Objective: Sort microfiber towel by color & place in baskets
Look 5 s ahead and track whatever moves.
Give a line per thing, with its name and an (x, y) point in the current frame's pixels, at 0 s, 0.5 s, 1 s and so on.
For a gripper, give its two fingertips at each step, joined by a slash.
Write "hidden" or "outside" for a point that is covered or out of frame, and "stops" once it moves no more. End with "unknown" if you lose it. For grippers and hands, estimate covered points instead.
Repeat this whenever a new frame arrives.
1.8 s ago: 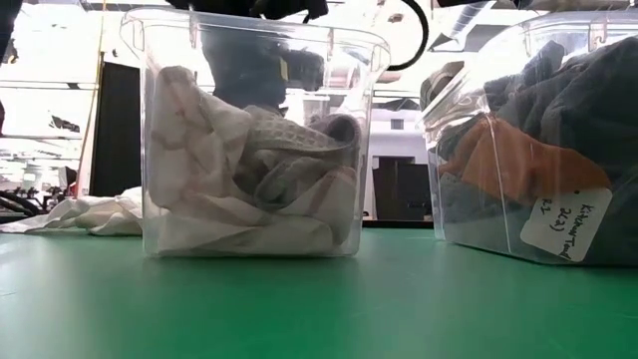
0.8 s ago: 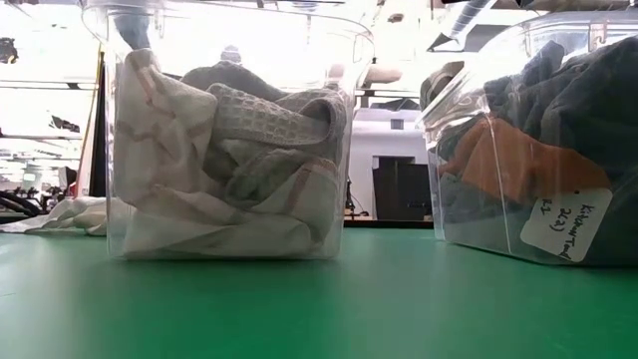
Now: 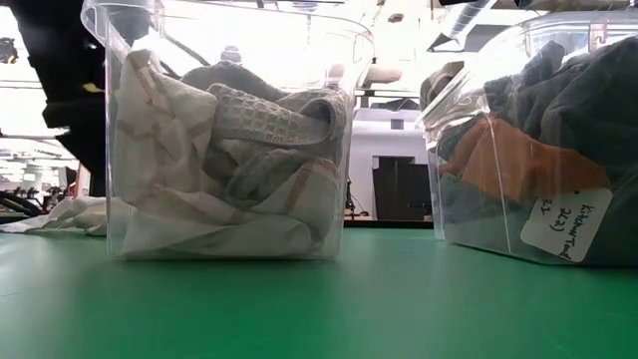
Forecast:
white towel: (95, 213) (95, 216) (129, 152) (163, 88) (218, 43) (250, 30) (248, 51) (262, 60) (264, 59) (263, 64) (266, 75)
left black gripper: (108, 195)/(145, 185) (99, 223)/(118, 218) (111, 140)/(127, 135) (123, 57)/(136, 52) outside outside outside (179, 88)/(197, 84) outside outside outside

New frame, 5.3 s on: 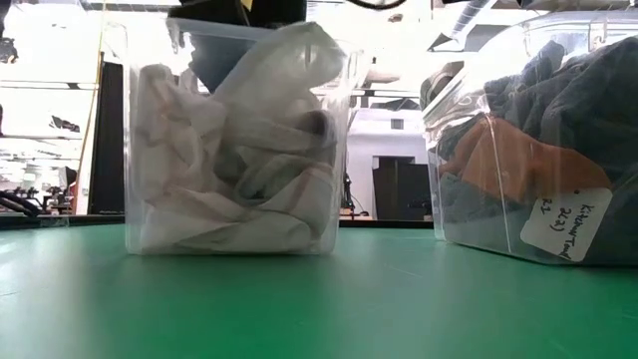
white towel: (267, 82) (255, 82) (253, 77) (242, 78) (242, 79) (259, 70) (263, 70) (263, 70) (263, 96) (277, 89) (277, 89)
clear bin of light-colored towels: (234, 138) (230, 141) (230, 141) (228, 141) (227, 141) (241, 137) (242, 137) (242, 137) (246, 137) (259, 139) (259, 139)
left black gripper: (227, 122)/(241, 122) (212, 118)/(226, 118) (193, 102)/(209, 100) (180, 95)/(196, 95) (181, 103)/(198, 105) (207, 108)/(223, 108) (205, 70)/(221, 70) (245, 62)/(261, 62) (219, 116)/(235, 116) (219, 80)/(235, 80) (259, 62)/(274, 60)

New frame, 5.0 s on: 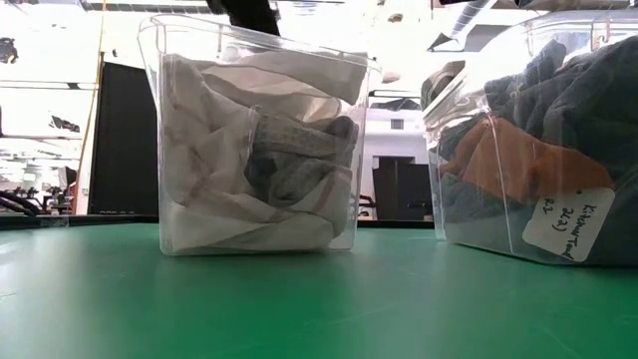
white towel: (277, 89) (277, 92) (277, 96) (277, 98) (277, 98) (277, 98) (277, 98) (279, 97) (265, 96) (246, 94) (239, 94)
clear bin of light-colored towels: (259, 139) (259, 139) (258, 139) (258, 139) (258, 139) (258, 139) (258, 139) (260, 139) (245, 138) (227, 138) (219, 138)
left black gripper: (259, 62)/(274, 60) outside outside outside (211, 66)/(219, 60) (207, 90)/(219, 81) (199, 131)/(218, 117) (197, 144)/(217, 130) (187, 141)/(207, 128) (175, 136)/(194, 123) (170, 136)/(190, 124)

